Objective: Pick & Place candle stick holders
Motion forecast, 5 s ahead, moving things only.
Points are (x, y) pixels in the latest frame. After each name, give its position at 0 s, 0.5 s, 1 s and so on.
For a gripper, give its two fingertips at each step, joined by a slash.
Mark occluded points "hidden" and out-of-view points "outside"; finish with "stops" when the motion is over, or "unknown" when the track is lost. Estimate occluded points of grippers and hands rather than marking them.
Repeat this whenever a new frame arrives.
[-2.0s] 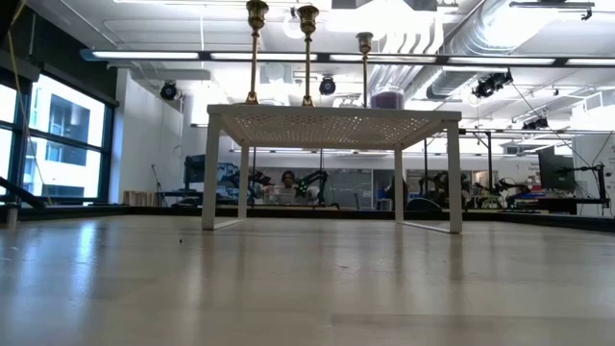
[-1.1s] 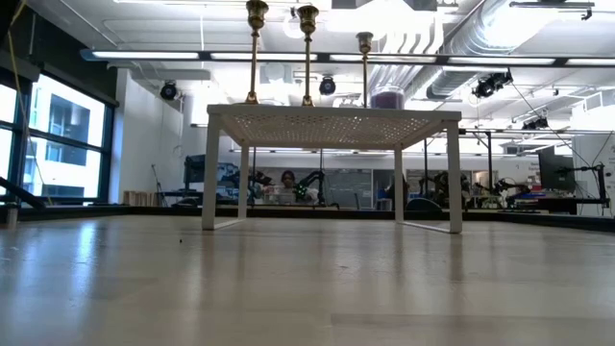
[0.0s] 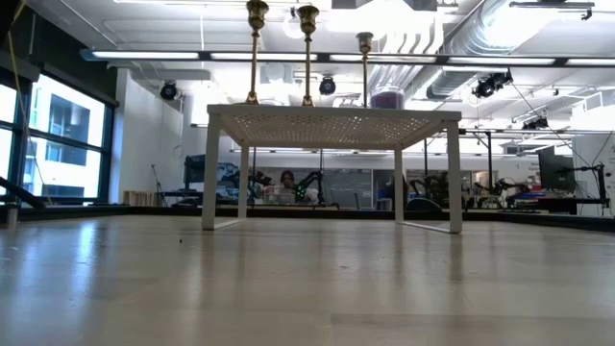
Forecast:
robot's right gripper: outside outside outside outside outside outside outside outside outside outside (417, 25)/(415, 16)

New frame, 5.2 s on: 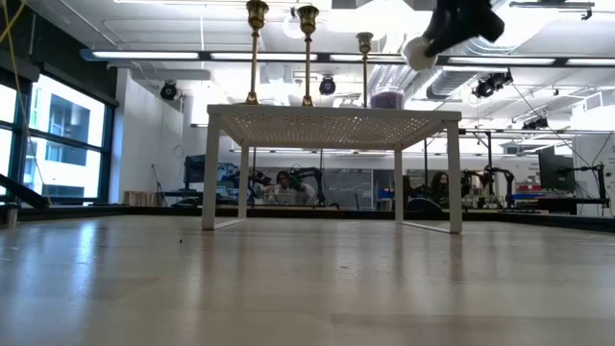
yellow candle in glass jar: (420, 53) (421, 88) (413, 95) (411, 99) (413, 103) (414, 103) (415, 102) (414, 101) stops
robot's right gripper: (427, 51)/(423, 41) (430, 89)/(423, 74) (420, 99)/(413, 83) (418, 105)/(410, 90) (414, 113)/(407, 96) stops

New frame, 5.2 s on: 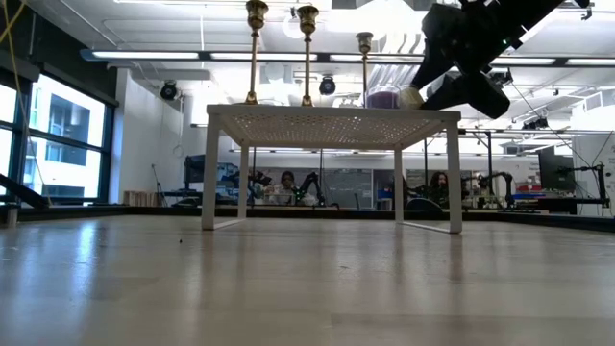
robot's right gripper: (418, 112)/(410, 93) (423, 114)/(413, 94) (429, 115)/(417, 94) (431, 117)/(418, 97) (434, 113)/(420, 95) (436, 112)/(422, 92) (438, 107)/(425, 86) (449, 89)/(437, 68) (472, 12)/outside outside outside

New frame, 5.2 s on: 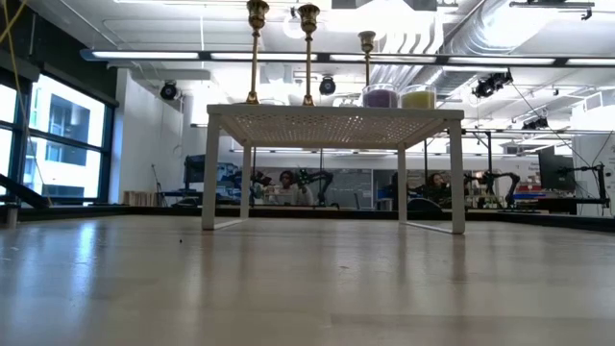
robot's left gripper: outside outside outside outside outside outside outside (100, 10)/(100, 10) (107, 20)/(107, 20) (124, 26)/(124, 26) (142, 55)/(142, 55)
robot's right gripper: outside outside outside outside outside outside outside (493, 60)/(493, 60) (484, 77)/(484, 77) (475, 84)/(475, 84) (470, 91)/(470, 91)

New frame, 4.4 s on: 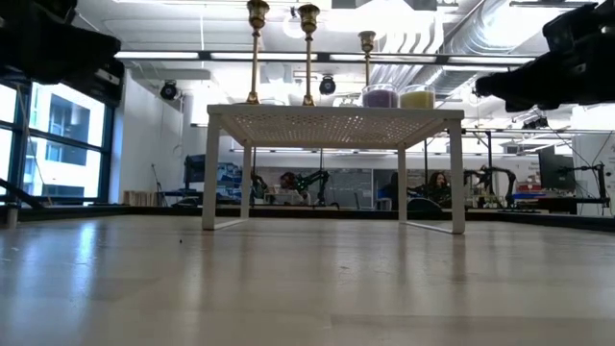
robot's left gripper: (117, 19)/(117, 19) (140, 49)/(140, 49) (164, 75)/(164, 75) (159, 95)/(159, 95) (153, 98)/(153, 98) (157, 104)/(157, 104) (156, 102)/(156, 102) (158, 68)/(158, 68) (156, 53)/(156, 53) stops
robot's right gripper: (477, 83)/(477, 83) (471, 88)/(471, 88) (468, 100)/(468, 100) stops

